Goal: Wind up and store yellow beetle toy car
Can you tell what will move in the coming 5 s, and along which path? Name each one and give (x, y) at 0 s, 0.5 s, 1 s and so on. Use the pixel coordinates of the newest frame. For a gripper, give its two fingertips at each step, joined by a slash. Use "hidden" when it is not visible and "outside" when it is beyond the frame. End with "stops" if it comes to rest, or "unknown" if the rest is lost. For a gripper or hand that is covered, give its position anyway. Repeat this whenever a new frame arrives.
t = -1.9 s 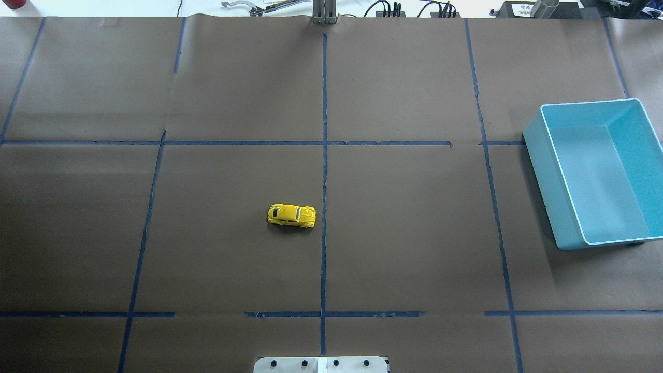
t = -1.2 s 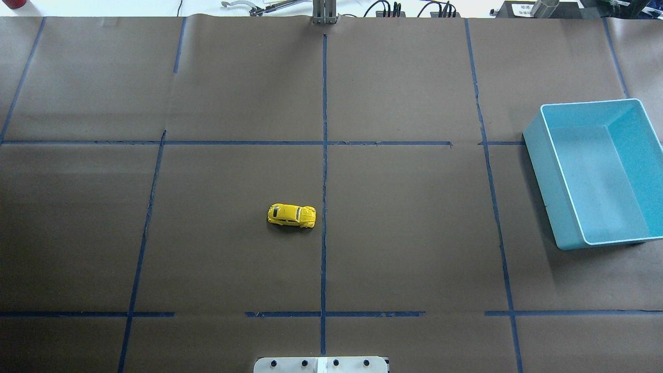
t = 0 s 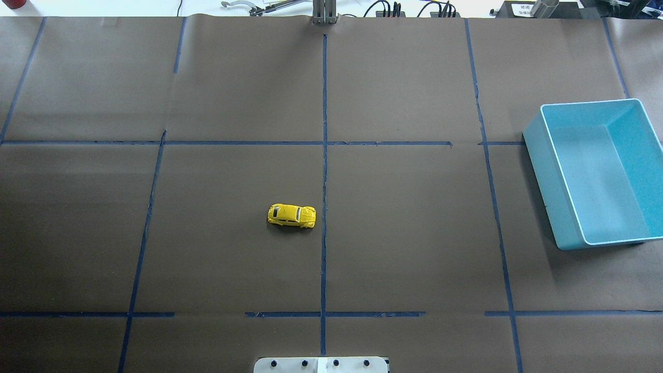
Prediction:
robot's left gripper: outside (41, 108)/(66, 135) (153, 136)/(168, 169) (235, 151)/(242, 190) (275, 161)/(269, 199) (304, 193)/(299, 232) (307, 201)/(304, 241) (306, 199)/(303, 238) stops

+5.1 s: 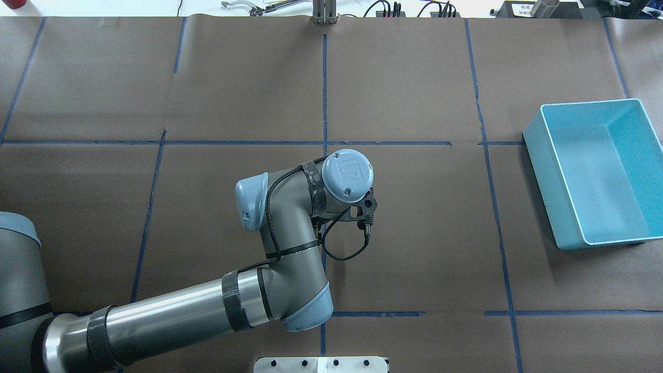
yellow beetle toy car: hidden hidden hidden hidden (315, 205) (323, 203) (332, 203) (339, 207) (340, 210) (335, 212) (320, 214)
robot's left gripper: (309, 201)/(307, 236) (309, 206)/(306, 236) (308, 210)/(306, 231) (309, 206)/(306, 226) (328, 196)/(327, 218) (349, 190)/(351, 212) (361, 195)/(364, 217) (358, 198)/(361, 219) (356, 202)/(358, 222) (350, 204)/(352, 224) (333, 205)/(335, 226)

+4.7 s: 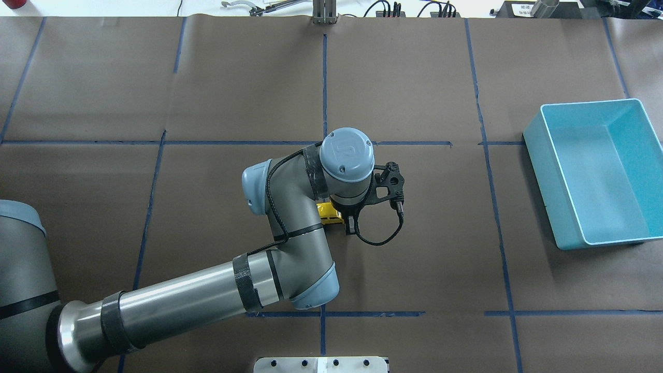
yellow beetle toy car: (331, 212) (308, 215) (285, 214) (290, 202) (409, 185) (488, 170) (508, 166) stops
robot's left gripper: (343, 204)/(345, 225) (325, 206)/(327, 227) (301, 202)/(302, 223) (263, 161)/(267, 198) (241, 156)/(243, 196) (205, 147)/(208, 189) (91, 133)/(102, 174) outside outside outside outside
robot's right gripper: outside outside outside outside outside outside outside outside (647, 119)/outside (588, 131)/(623, 111) (532, 155)/(554, 124)

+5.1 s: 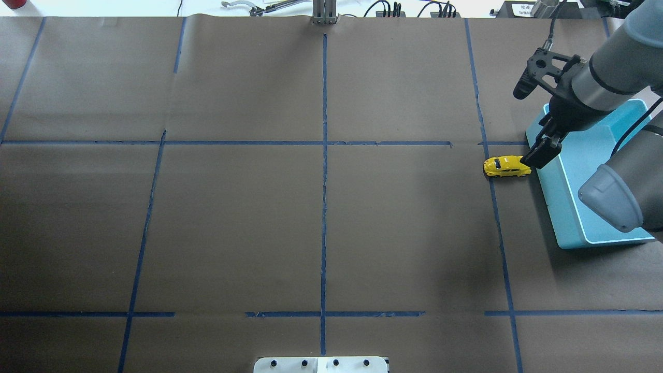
yellow beetle toy car: (508, 166) (508, 166) (508, 166) (508, 166) (507, 166) (507, 165) (507, 165) (507, 157) (538, 149) (595, 155) (617, 166)
robot's right gripper: (525, 161)/(543, 128) (521, 175)/(520, 136) (515, 173)/(507, 137) (515, 176)/(507, 142) (515, 181)/(506, 149) (513, 185)/(505, 153) (507, 182)/(500, 157) (500, 173)/(495, 157) (522, 160)/(518, 142) (596, 166)/(587, 147) (623, 177)/(615, 158)

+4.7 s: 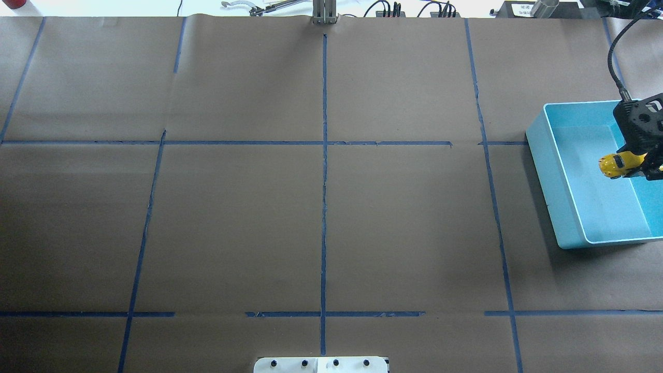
yellow beetle toy car: (624, 164) (611, 169) (598, 174) (585, 179) stops
robot's right gripper: (623, 174)/(613, 155) (616, 176)/(609, 158) (595, 188)/(588, 171) (583, 191)/(577, 174) (584, 194)/(576, 173) (598, 188)/(587, 153) outside outside outside outside outside

